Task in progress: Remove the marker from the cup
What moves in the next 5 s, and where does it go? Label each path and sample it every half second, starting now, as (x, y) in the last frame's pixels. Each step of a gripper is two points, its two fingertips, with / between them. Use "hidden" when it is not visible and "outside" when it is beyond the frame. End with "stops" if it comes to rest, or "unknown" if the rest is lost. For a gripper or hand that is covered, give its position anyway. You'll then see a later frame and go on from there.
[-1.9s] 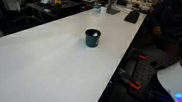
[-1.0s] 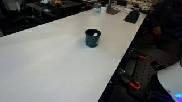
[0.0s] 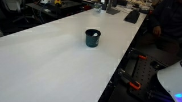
gripper: (113, 7)/(104, 10) (107, 12)/(101, 16) (107, 13)/(100, 17) (107, 15)/(101, 19) (104, 18)/(98, 22) (102, 24)/(97, 29) (100, 27)/(95, 31) (99, 27)/(95, 32) (98, 29)/(95, 33) (98, 28)/(95, 32) (99, 28)/(96, 33)

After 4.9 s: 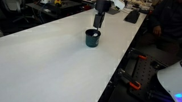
white marker with orange cap: (93, 37) (93, 37) (93, 37) (93, 37) hidden (92, 35) stops
gripper: (99, 27)/(96, 33) (99, 28)/(96, 33) (99, 29)/(96, 34) (96, 31)/(93, 37) (94, 35)/(92, 39) (93, 35)/(92, 36) (92, 35)/(91, 37) (90, 32)/(87, 37) (89, 26)/(84, 31) (90, 25)/(85, 30) (91, 26)/(87, 30)

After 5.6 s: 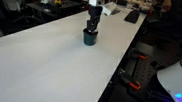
gripper: (95, 29)/(91, 34) (97, 31)/(93, 36) (96, 30)/(91, 36) (91, 27)/(86, 33) (92, 28)/(87, 34) (92, 27)/(87, 34) (91, 29)/(87, 33) (93, 30)/(89, 34) (96, 32)/(92, 36) (97, 36)/(96, 37) (97, 36)/(96, 37)

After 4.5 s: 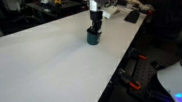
white marker with orange cap: (95, 34) (93, 34) (90, 32) (83, 28) (79, 24) (82, 19) (90, 14) (96, 17) (101, 24) (102, 28) (102, 30)
dark green cup: (94, 36) (93, 36) (89, 36) (83, 36) (81, 36) stops
gripper: (97, 36)/(96, 37) (97, 36)/(96, 37) (91, 33)/(90, 35) (85, 30)/(84, 31) (81, 25)/(79, 27) (83, 21)/(82, 23) (91, 16)/(90, 17) (97, 18)/(96, 20) (102, 26)/(101, 27) (104, 28)/(101, 31) (104, 28)/(101, 31)

